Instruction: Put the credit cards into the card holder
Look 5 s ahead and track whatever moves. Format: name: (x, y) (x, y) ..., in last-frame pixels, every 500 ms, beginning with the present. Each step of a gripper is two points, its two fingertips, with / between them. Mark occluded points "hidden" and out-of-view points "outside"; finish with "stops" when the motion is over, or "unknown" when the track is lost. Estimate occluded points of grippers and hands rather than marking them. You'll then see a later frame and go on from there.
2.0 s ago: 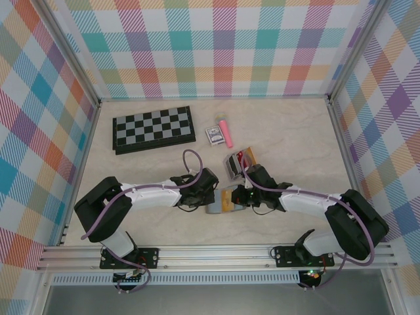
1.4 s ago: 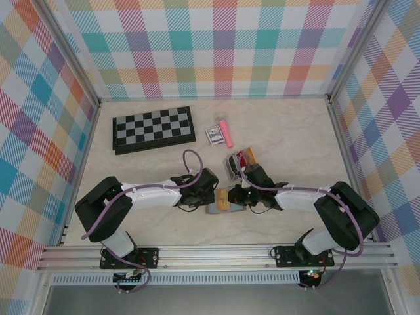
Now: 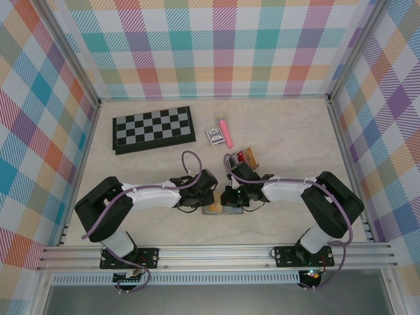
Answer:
black credit card: (234, 165) (234, 165) (234, 165) (234, 165) (234, 165) (234, 165) (234, 166) (235, 167) (238, 167) (239, 166) (240, 159)
robot's left gripper: (204, 199)/(209, 198) (204, 199)/(211, 198) (205, 199)/(211, 198) (206, 198)/(209, 198) (204, 198)/(210, 197) (194, 186)/(206, 183) (195, 183)/(208, 178) (193, 183)/(207, 177) (193, 183)/(207, 177) (193, 183)/(207, 177) (197, 179)/(210, 172)
robot's right gripper: (221, 204)/(222, 204) (219, 202)/(221, 202) (218, 200)/(221, 201) (227, 198)/(230, 198) (234, 195)/(240, 195) (240, 161)/(249, 161) (229, 164)/(237, 161) (232, 165)/(241, 161) (236, 162)/(241, 159) (238, 159)/(240, 158) (239, 155)/(239, 155)

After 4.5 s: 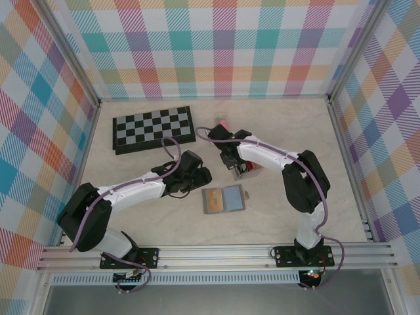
black credit card: (239, 166) (240, 159) (233, 157) (230, 157) (224, 168) (217, 188) (219, 195) (220, 196) stops
robot's left gripper: (193, 183)/(207, 177) (198, 179)/(210, 172) (220, 164)/(225, 156) (224, 159)/(226, 155) (218, 161)/(218, 161) (214, 189)/(214, 189) (216, 192)/(216, 192) (218, 193)/(218, 193) (218, 196)/(218, 196) (221, 194)/(221, 194) (218, 197)/(218, 197)
robot's right gripper: (238, 159)/(240, 158) (239, 155)/(239, 155) (239, 156)/(239, 156) (234, 154)/(234, 154) (236, 163)/(239, 165) (234, 193)/(238, 194) (242, 197)/(246, 198) stops

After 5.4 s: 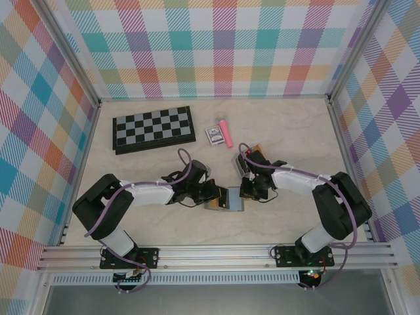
black credit card: (223, 198) (226, 198) (229, 198) (230, 198) (232, 198) stops
robot's left gripper: (220, 196)/(220, 196) (222, 196)/(222, 196) (226, 195)/(228, 194) (225, 197)/(225, 197) (231, 197)/(231, 197) (222, 195)/(230, 194) (224, 171)/(234, 168) (231, 165)/(239, 161) (234, 165)/(238, 164) stops
robot's right gripper: (242, 196)/(245, 197) (240, 196)/(243, 196) (240, 194)/(243, 195) (245, 194)/(247, 195) (244, 196)/(246, 196) (247, 189)/(251, 190) (256, 156)/(263, 157) (252, 155)/(260, 156) (250, 159)/(257, 159) (245, 159)/(253, 158) (248, 160)/(254, 158)

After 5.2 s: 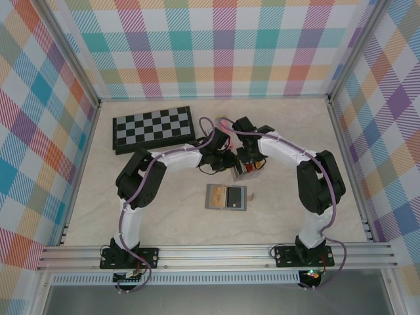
red credit card: (248, 163) (248, 163) (248, 163) (249, 163) (248, 162) (247, 157) (245, 147) (241, 142) stops
robot's left gripper: (232, 166)/(235, 165) (232, 166)/(235, 165) (232, 166)/(235, 165) (232, 166)/(235, 165) (232, 166)/(235, 165) (227, 169)/(234, 166) (226, 149)/(232, 138) (237, 142)/(239, 134) (239, 136)/(239, 136) stops
robot's right gripper: (248, 159)/(253, 158) (250, 158)/(252, 157) (251, 155)/(252, 155) (251, 156)/(252, 155) (249, 156)/(250, 156) (250, 153)/(250, 153) (253, 142)/(253, 142) (245, 139)/(245, 139) (246, 139)/(248, 142) (243, 138)/(245, 141) (247, 137)/(249, 138)

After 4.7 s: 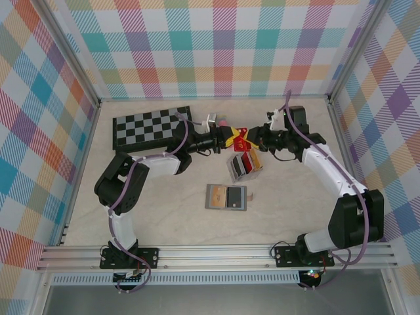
red credit card: (241, 140) (241, 140) (234, 150) (228, 161) (226, 164) (226, 164) (227, 164) (228, 163) (230, 158) (232, 156) (232, 155)
red credit card: (243, 138) (245, 138) (247, 147) (245, 158) (245, 160) stops
robot's left gripper: (239, 135)/(240, 134) (239, 137)/(239, 135) (237, 141)/(237, 141) (225, 155)/(225, 155) (223, 158)/(223, 158) (224, 159)/(224, 159) (224, 159)/(224, 159) (224, 158)/(224, 158) (228, 152)/(228, 152) stops
robot's right gripper: (245, 138)/(247, 140) (249, 136)/(250, 137) (256, 136)/(256, 137) (248, 154)/(249, 154) (247, 155)/(247, 155) (248, 152)/(248, 152) (248, 158)/(249, 158) (245, 160)/(251, 159) (240, 151)/(246, 154) (234, 154)/(238, 157) (234, 154)/(238, 157)

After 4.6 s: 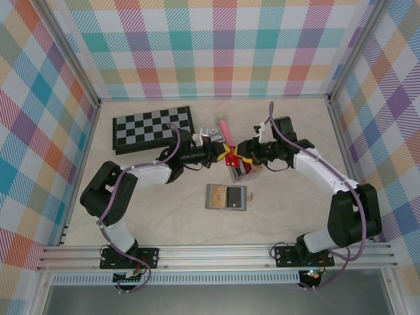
black credit card: (234, 198) (234, 198) (234, 198) (234, 198) (234, 198) (233, 197) (232, 196) (230, 195) (227, 196) (224, 197) (222, 198)
red credit card: (232, 156) (232, 154) (237, 163) (242, 189) (247, 195) (242, 193) (238, 192) (234, 190) stops
robot's left gripper: (230, 150)/(230, 150) (230, 149)/(230, 149) (218, 164)/(223, 158) (202, 180)/(210, 175) (205, 191)/(215, 186) (206, 194)/(214, 191) (207, 194)/(213, 192) (209, 194)/(215, 192) (205, 189)/(215, 185) (207, 195)/(215, 192) (208, 196)/(215, 194)
robot's right gripper: (234, 153)/(239, 157) (235, 154)/(237, 156) (244, 164)/(244, 164) (243, 190)/(244, 190) (247, 193)/(248, 193) (245, 192)/(245, 192) (242, 189)/(243, 189) (236, 189)/(237, 189) (245, 188)/(246, 188) (238, 190)/(239, 190) (235, 193)/(235, 193)

